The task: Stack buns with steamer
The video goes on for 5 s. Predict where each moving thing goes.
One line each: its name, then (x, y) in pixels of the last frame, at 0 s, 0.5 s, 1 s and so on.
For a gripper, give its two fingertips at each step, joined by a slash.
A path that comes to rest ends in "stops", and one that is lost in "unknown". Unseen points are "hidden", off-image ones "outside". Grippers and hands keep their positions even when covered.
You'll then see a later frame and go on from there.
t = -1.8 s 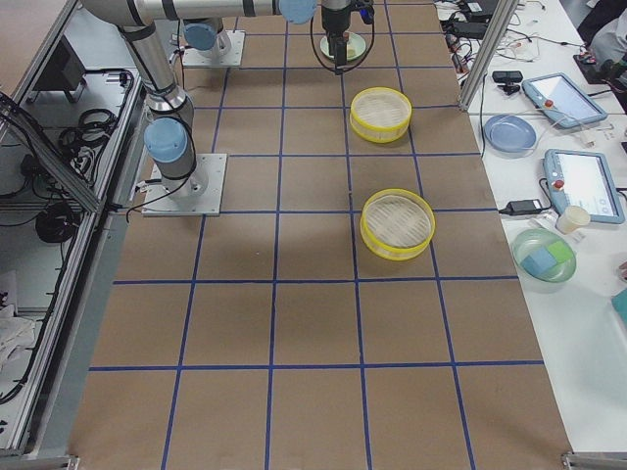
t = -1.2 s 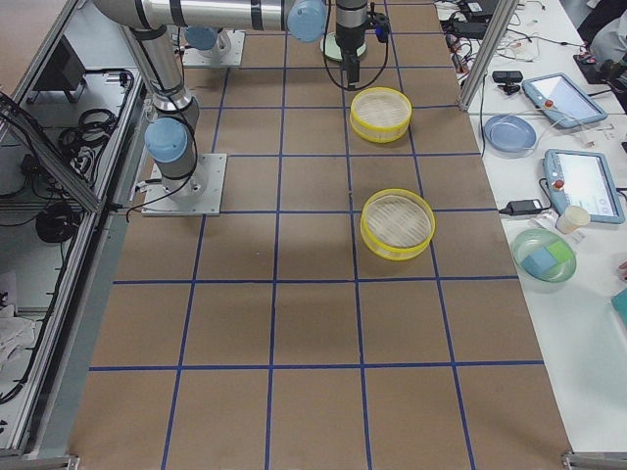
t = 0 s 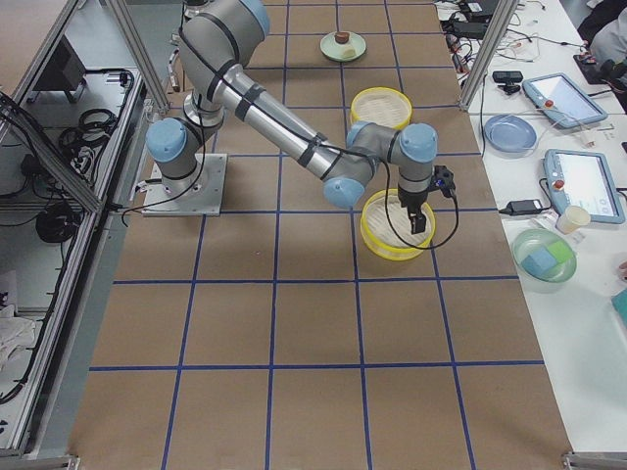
yellow steamer basket: (397, 224) (397, 224) (397, 224) (393, 224) (388, 223) (388, 219) (388, 211) (388, 194) (389, 172) (387, 153) (386, 138)
white bun: (348, 51) (348, 51) (348, 51) (348, 51) (349, 50) (356, 46) (369, 50) (379, 67) (375, 83) hidden hidden
robot's left gripper: outside outside/(344, 3) (348, 13)/(351, 22) (350, 33)/(353, 42) (348, 45)/(351, 52) (355, 45)/(356, 46) (374, 42)/(375, 43) (380, 64)/(381, 65) (378, 82)/(378, 83) (377, 91)/(380, 91) (374, 84)/(385, 87)
robot's right gripper: (406, 207)/(415, 232) (401, 236)/(408, 260) (398, 243)/(403, 262) (397, 250)/(399, 257) (396, 252)/(397, 255) (398, 249)/(399, 252) (397, 240)/(398, 243) (397, 222)/(398, 225) (395, 196)/(396, 199) (393, 174)/(393, 176) (392, 161)/(393, 163)

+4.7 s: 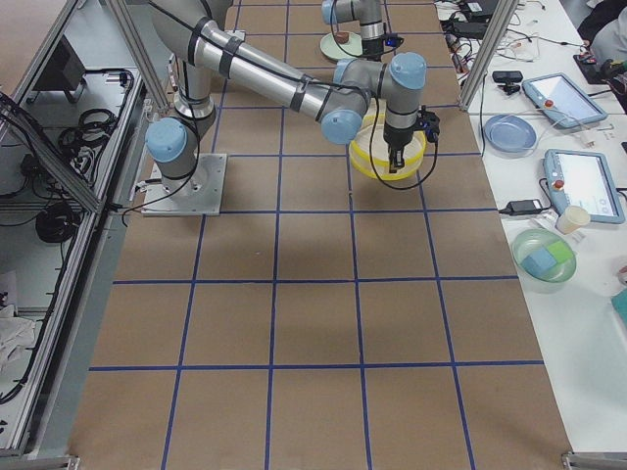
yellow steamer basket: (387, 146) (386, 132) (385, 119) (384, 105) stops
brown bun: (342, 37) hidden hidden hidden hidden hidden hidden (342, 37) (342, 37) (343, 36) (352, 29)
robot's left gripper: (376, 90)/(382, 91) (375, 84)/(386, 86) (379, 72)/(390, 74) (382, 30)/(389, 37) (364, 17)/(369, 27) (349, 26)/(353, 36) (346, 32)/(348, 42) (345, 33)/(348, 43) (343, 37)/(345, 45) (346, 39)/(346, 42) (355, 30)/(356, 32)
robot's right gripper: (393, 167)/(393, 169) (392, 159)/(392, 161) (391, 153)/(392, 155) (389, 129)/(389, 131) (381, 112)/(381, 114) (380, 106)/(380, 108) (387, 112)/(387, 114) (386, 117)/(386, 119) (383, 120)/(383, 122) stops

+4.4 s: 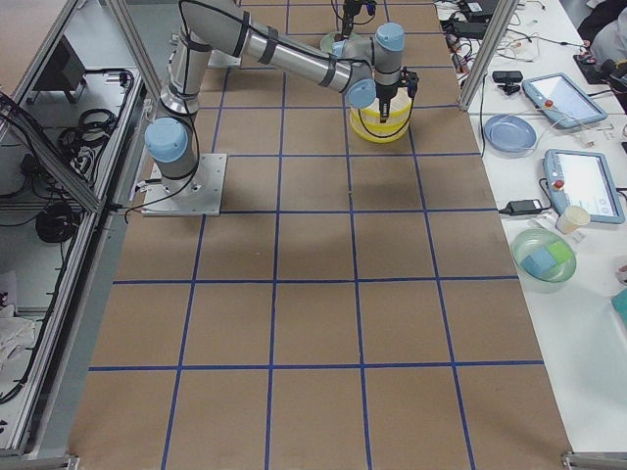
brown bun: (342, 37) (351, 30) (360, 23) (367, 19) (373, 18) (378, 27) (384, 37) (386, 50) (385, 67) (385, 78) (385, 86)
robot's left gripper: (345, 40)/(345, 42) (354, 32)/(354, 33) (364, 24)/(365, 25) (372, 20)/(373, 21) (376, 18)/(376, 19) (382, 19)/(383, 19) (388, 34)/(389, 34) (390, 56)/(391, 56) (387, 69)/(390, 69) (380, 68)/(394, 69) (379, 63)/(393, 66)
robot's right gripper: (383, 120)/(383, 122) (382, 121)/(382, 124) (384, 119)/(384, 124) (389, 116)/(389, 124) (389, 98)/(388, 116) (363, 70)/(361, 89) (330, 54)/(327, 72) (330, 52)/(328, 70) (339, 51)/(341, 69) stops

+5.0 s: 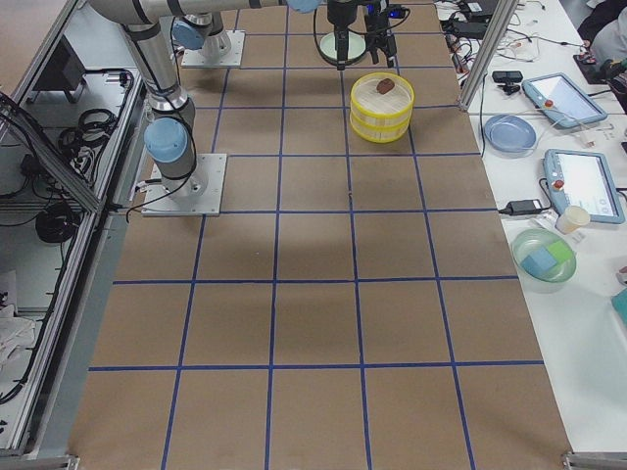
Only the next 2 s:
robot's left gripper: (379, 64)/(393, 66) (375, 32)/(385, 38) outside/(367, 5) outside outside

